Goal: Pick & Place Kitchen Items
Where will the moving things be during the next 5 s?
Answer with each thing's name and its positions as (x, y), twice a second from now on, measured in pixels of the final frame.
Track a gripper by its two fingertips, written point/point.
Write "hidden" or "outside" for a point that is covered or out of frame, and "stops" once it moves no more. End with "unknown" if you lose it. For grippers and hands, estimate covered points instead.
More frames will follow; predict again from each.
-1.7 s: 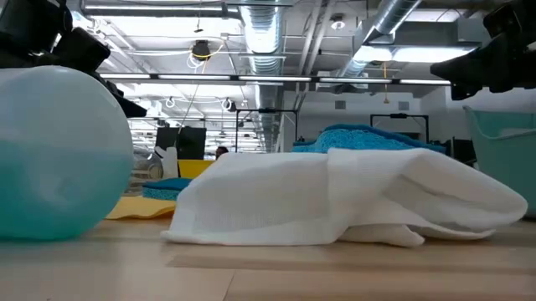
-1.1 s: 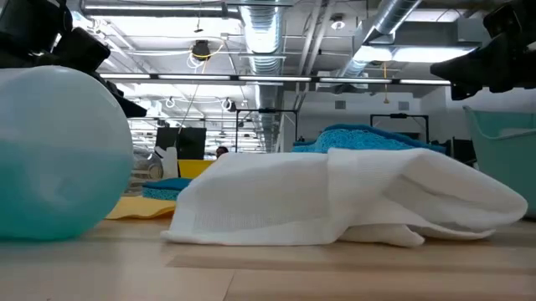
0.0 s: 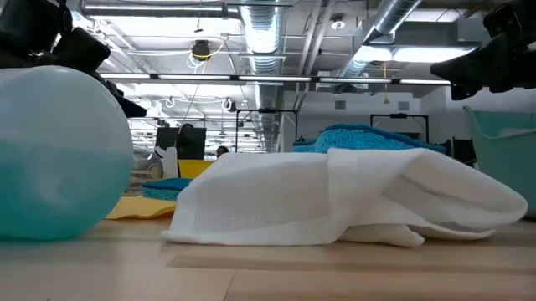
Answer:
robot's left gripper: (146, 116)/(146, 116) (146, 116)/(146, 116) (154, 91)/(154, 91) outside outside outside outside outside outside outside outside
robot's right gripper: (431, 68)/(431, 68) (431, 68)/(431, 68) (423, 63)/(423, 63) outside outside outside outside outside stops

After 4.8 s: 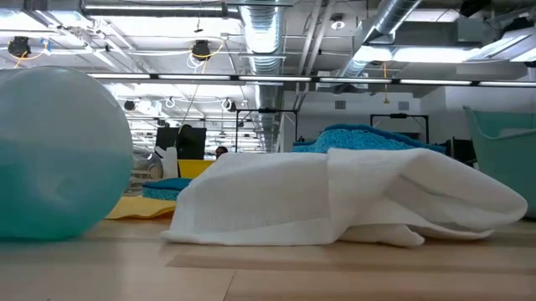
blue sponge: (368, 148) (368, 148) (368, 148) (368, 148) (368, 148) (372, 148) (379, 150) (375, 145) (357, 91) (332, 78) (316, 80)
robot's left gripper: outside outside (311, 27)/(293, 30) (327, 119)/(299, 149) (331, 118)/(307, 146) (344, 140)/(319, 175) (344, 149)/(329, 170) (337, 156)/(336, 158) (328, 96)/(328, 96) (315, 75)/(315, 75) (277, 78)/(277, 78)

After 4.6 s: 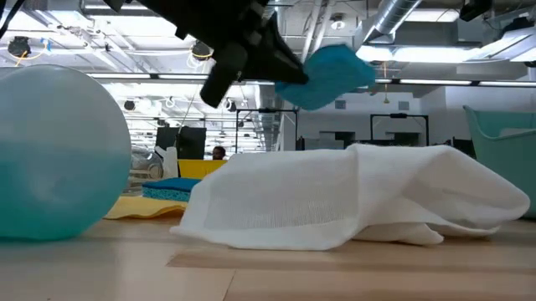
blue sponge: (327, 77) (313, 81) (300, 85) (289, 89) (290, 89) (291, 90) (291, 91) (290, 95) (284, 98) (260, 102) (239, 136)
robot's left gripper: (305, 77)/(305, 78) (277, 78)/(277, 79) (276, 85)/(276, 86) (276, 86)/(276, 87) (279, 88)/(279, 88) (279, 88)/(279, 89) (278, 88)/(278, 89) (259, 87)/(259, 95) (209, 50)/(212, 60) (161, 50)/(164, 52) (163, 37)/(165, 37)
robot's right gripper: outside outside (378, 25)/(358, 24) (329, 73)/(321, 53) (322, 80)/(319, 62) (322, 76)/(322, 74) (322, 75)/(322, 75) (324, 74)/(324, 74) (314, 83)/(314, 83) (291, 84)/(291, 84) (265, 119)/(265, 119)

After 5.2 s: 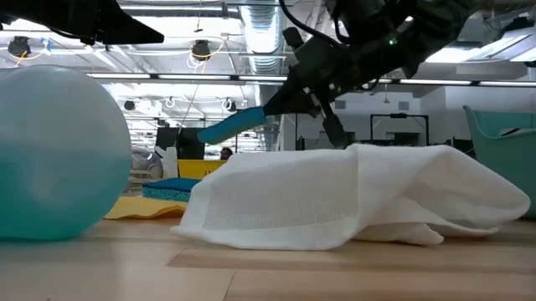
blue sponge: (232, 125) (230, 143) (232, 152) (234, 156) (236, 158) (237, 159) (236, 161) hidden hidden hidden hidden
robot's left gripper: (163, 37)/(165, 37) (164, 36)/(165, 36) (165, 35)/(165, 35) (165, 35)/(165, 35) (165, 35)/(165, 35) (165, 35)/(165, 35) (165, 36)/(165, 36) (164, 38)/(165, 38) (165, 38)/(165, 38) (165, 37)/(165, 37) (173, 40)/(176, 39)
robot's right gripper: (262, 110)/(262, 110) (258, 131)/(258, 131) (255, 139)/(255, 139) (257, 143)/(257, 143) (256, 145)/(256, 145) (257, 147)/(254, 140) (255, 140)/(250, 125) (254, 110)/(254, 97) (292, 50)/(292, 51) outside outside

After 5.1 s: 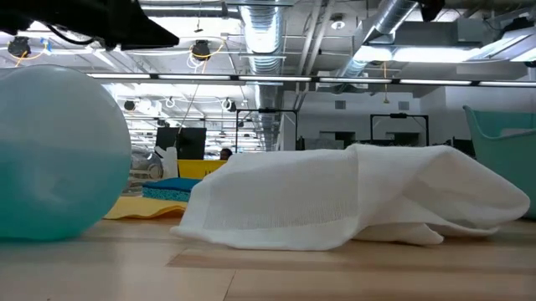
clear spray bottle: (138, 171) (138, 171) (138, 171) (138, 171) (138, 171) (138, 171) (139, 167) (141, 161) (143, 136) (147, 131) (127, 122)
robot's left gripper: (175, 42)/(180, 41) (197, 70)/(213, 68) (179, 129)/(195, 132) (162, 146)/(179, 148) (163, 153)/(181, 155) (165, 164)/(182, 167) (172, 166)/(180, 167) (181, 152)/(185, 153) (181, 95)/(186, 94) (178, 69)/(182, 69) (173, 73)/(177, 72)

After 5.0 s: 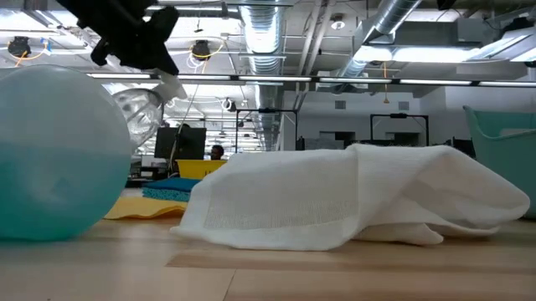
clear spray bottle: (127, 122) (147, 126) (147, 128) (148, 129) (162, 119) (170, 122) (175, 129) (178, 134) (174, 134) (171, 134) (169, 134)
robot's left gripper: (173, 73)/(177, 72) (175, 52)/(180, 52) (156, 62)/(161, 62) (162, 58)/(167, 58) (173, 55)/(178, 55) (194, 35)/(198, 35) (188, 58)/(191, 57) (185, 68)/(189, 67) (184, 72)/(190, 71) (176, 71)/(193, 70) (168, 49)/(186, 44)

